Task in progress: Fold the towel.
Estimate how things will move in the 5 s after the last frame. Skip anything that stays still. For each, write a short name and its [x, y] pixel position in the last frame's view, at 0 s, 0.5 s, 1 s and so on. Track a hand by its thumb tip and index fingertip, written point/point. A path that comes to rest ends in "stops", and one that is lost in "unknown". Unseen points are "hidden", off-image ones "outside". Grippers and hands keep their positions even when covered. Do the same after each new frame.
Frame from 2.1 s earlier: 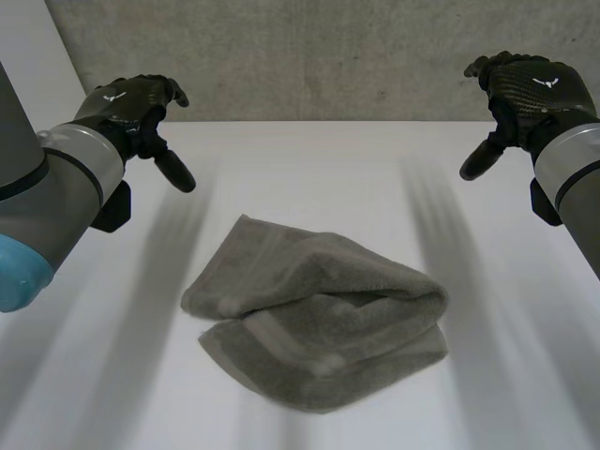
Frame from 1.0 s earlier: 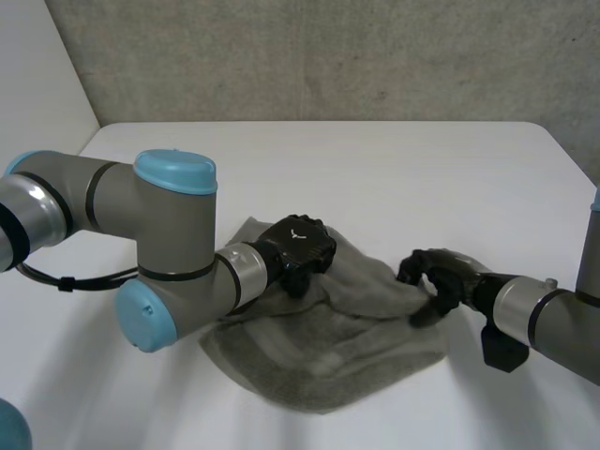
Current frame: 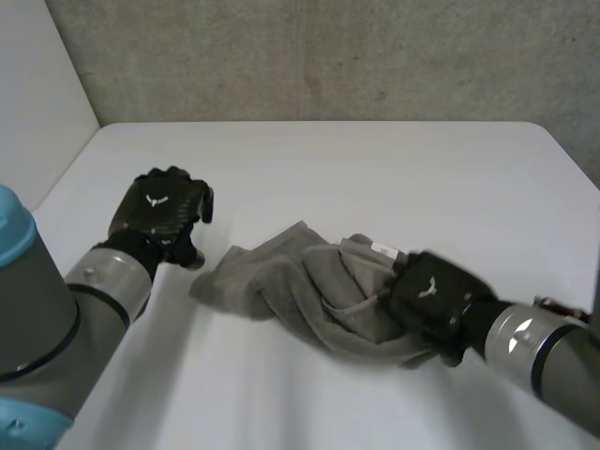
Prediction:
grey towel: [321, 293] [337, 310] [343, 313] [366, 313] [368, 309] [366, 314] [367, 316] [371, 323] [372, 324] [371, 325] [361, 325]
left robot hand: [198, 262]/[207, 219] [235, 262]/[252, 220] [266, 298]/[289, 266] [247, 332]/[262, 313] [264, 269]/[281, 240] [303, 267]/[327, 233] [317, 282]/[341, 252] [306, 284]/[321, 267] [269, 308]/[285, 285] [245, 333]/[261, 304] [223, 330]/[239, 301]
right robot hand: [405, 328]/[384, 300] [431, 322]/[381, 260] [410, 320]/[384, 293] [470, 311]/[444, 282] [516, 318]/[484, 277] [520, 356]/[463, 274] [509, 350]/[458, 277] [490, 329]/[454, 280] [476, 335]/[437, 292] [483, 329]/[438, 276] [472, 308]/[433, 265]

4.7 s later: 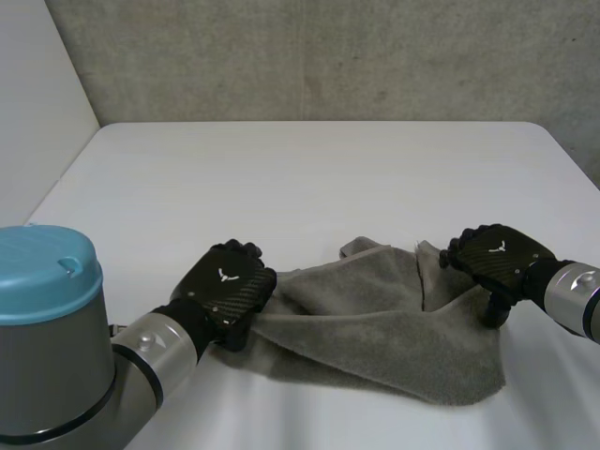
grey towel: [369, 325] [355, 324] [343, 293] [332, 243] [324, 239] [304, 270] [294, 283] [296, 283] [298, 283] [298, 283] [304, 282]
left robot hand: [238, 345]/[255, 313] [213, 320]/[228, 294] [195, 305]/[209, 281] [182, 295]/[196, 272] [151, 277]/[163, 257] [129, 255]/[142, 235] [157, 278]/[170, 245] [208, 330]/[220, 277] [256, 378]/[267, 307] [251, 354]/[258, 315] [229, 328]/[233, 300]
right robot hand: [491, 323]/[443, 262] [458, 299]/[426, 268] [441, 285]/[416, 266] [434, 278]/[410, 260] [440, 297]/[416, 275] [433, 274]/[406, 250] [424, 255]/[396, 232] [422, 266]/[395, 242] [420, 276]/[394, 251] [419, 279]/[392, 254] [422, 279]/[397, 255]

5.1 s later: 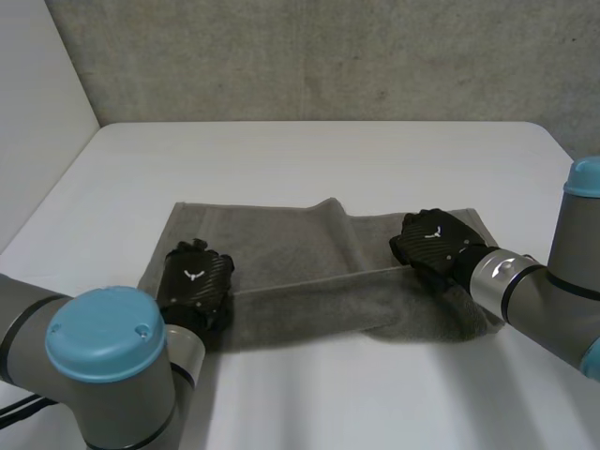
grey towel: [306, 282] [313, 272] [311, 274] [311, 275] [316, 269] [321, 251] [325, 265] [336, 249] [336, 250] [336, 250] [343, 251]
left robot hand: [223, 323]/[228, 295] [192, 269]/[199, 246] [190, 278]/[198, 257] [178, 280]/[187, 257] [164, 276]/[175, 251] [146, 251]/[159, 225] [172, 251]/[182, 231] [205, 215]/[214, 195] [200, 231]/[210, 192] [195, 248]/[206, 189] [190, 262]/[202, 187]
right robot hand: [423, 279]/[398, 255] [428, 278]/[402, 253] [419, 277]/[392, 250] [466, 295]/[435, 268] [505, 279]/[478, 251] [547, 241]/[524, 213] [510, 243]/[487, 219] [473, 212]/[456, 190] [488, 244]/[463, 206] [502, 275]/[471, 222] [521, 293]/[487, 230]

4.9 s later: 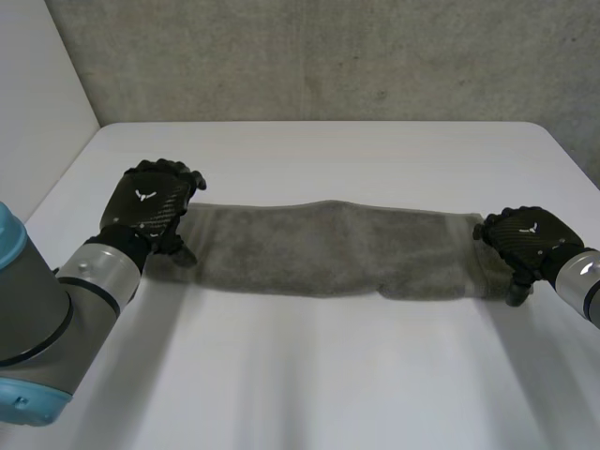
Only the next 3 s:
grey towel: [337, 250] [367, 252] [397, 255] [362, 258] [331, 259] stops
left robot hand: [190, 262]/[202, 187] [189, 264]/[201, 189] [188, 267]/[199, 191] [184, 263]/[195, 187] [195, 242]/[204, 163] [261, 247]/[274, 172] [252, 259]/[262, 184]
right robot hand: [513, 301]/[477, 234] [552, 261]/[528, 210] [592, 221]/[579, 186] [390, 230]/[369, 205] [347, 260]/[309, 207] [441, 314]/[408, 252] [431, 299]/[409, 264]

